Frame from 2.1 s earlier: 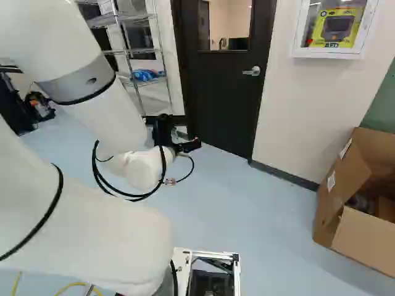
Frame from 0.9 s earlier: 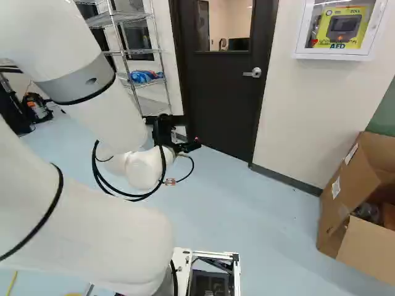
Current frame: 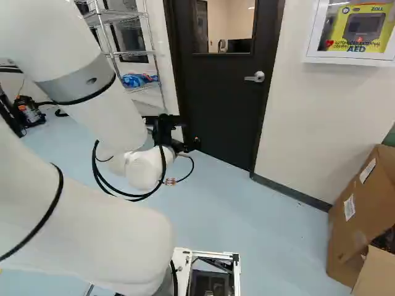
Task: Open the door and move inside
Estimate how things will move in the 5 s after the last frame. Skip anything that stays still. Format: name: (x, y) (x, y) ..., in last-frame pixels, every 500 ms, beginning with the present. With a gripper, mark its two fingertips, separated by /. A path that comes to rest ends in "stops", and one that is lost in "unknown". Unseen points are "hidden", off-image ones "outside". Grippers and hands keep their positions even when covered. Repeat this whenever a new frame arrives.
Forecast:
dark door with window and lever handle: (222, 76) (222, 79) (218, 82) (214, 84) (206, 87) (192, 91) (180, 93) (173, 95) stops
black two-finger gripper: (160, 137)/(196, 139) (160, 137)/(196, 139) (160, 137)/(196, 139) (160, 137)/(196, 139) (160, 137)/(196, 139) (160, 137)/(196, 139) (160, 137)/(196, 139) (160, 136)/(196, 138) (161, 133)/(197, 135) (162, 129)/(198, 131) (164, 120)/(201, 122)

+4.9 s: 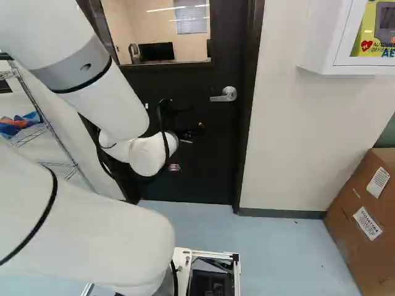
black two-finger gripper: (164, 122)/(201, 124) (167, 113)/(204, 115) (170, 103)/(206, 104) (173, 95)/(209, 96) (177, 87)/(212, 88) (178, 85)/(212, 86) (181, 89)/(212, 91) (183, 96)/(212, 97) (183, 103)/(211, 104) (184, 109)/(211, 110) (183, 111)/(212, 113)

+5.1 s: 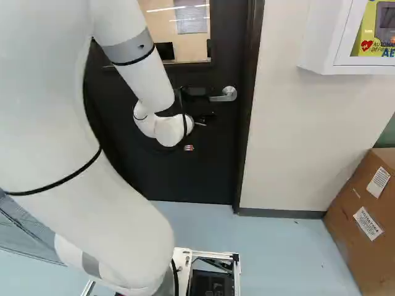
black two-finger gripper: (183, 112)/(212, 113) (181, 105)/(213, 107) (180, 98)/(213, 99) (180, 91)/(214, 93) (185, 90)/(217, 91) (189, 88)/(220, 90) (192, 92)/(221, 93) (193, 97)/(221, 98) (194, 104)/(221, 106) (196, 108)/(222, 111) (202, 107)/(227, 112)

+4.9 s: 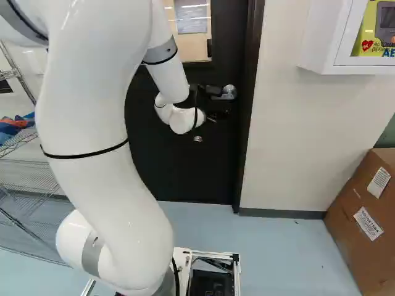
dark door with window and lever handle: (172, 94) (172, 94) (171, 92) (170, 92) (169, 91) (168, 90) (168, 90) (168, 90) (167, 90) (165, 89) (163, 88)
black two-finger gripper: (201, 107)/(226, 112) (205, 108)/(228, 115) (202, 106)/(225, 112) (201, 103)/(222, 108) (199, 102)/(220, 106) (196, 101)/(216, 104) (187, 102)/(207, 104) (178, 103)/(199, 103) (171, 103)/(192, 102) (166, 103)/(187, 102) (166, 104)/(187, 103)

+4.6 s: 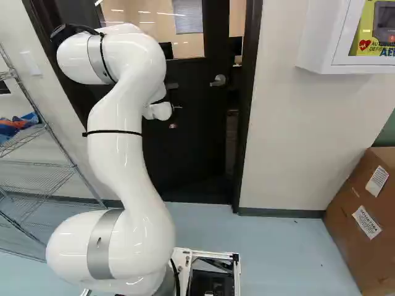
dark door with window and lever handle: (165, 89) (163, 88) (161, 87) stops
black two-finger gripper: (165, 103)/(186, 102) (166, 104)/(187, 103) (167, 105)/(188, 104) (167, 107)/(189, 105) (169, 109)/(191, 108) (169, 112)/(192, 111) (169, 116)/(194, 116) (169, 121)/(196, 121) stops

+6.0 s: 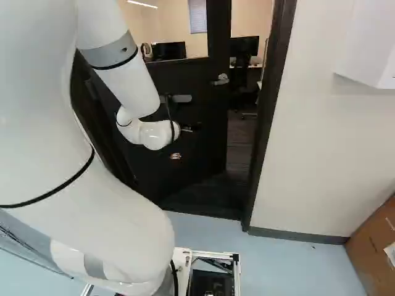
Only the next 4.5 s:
dark door with window and lever handle: (165, 90) (175, 92) (180, 94) (180, 96) (180, 98) (180, 98) (180, 98) (180, 98) (180, 98) (177, 97)
black two-finger gripper: (169, 122)/(198, 123) (169, 122)/(198, 123) (169, 122)/(198, 123) (169, 122)/(198, 123) (169, 122)/(198, 123) (172, 122)/(200, 123) (176, 120)/(203, 124) (180, 119)/(206, 125) (180, 116)/(204, 121) (178, 114)/(202, 120)

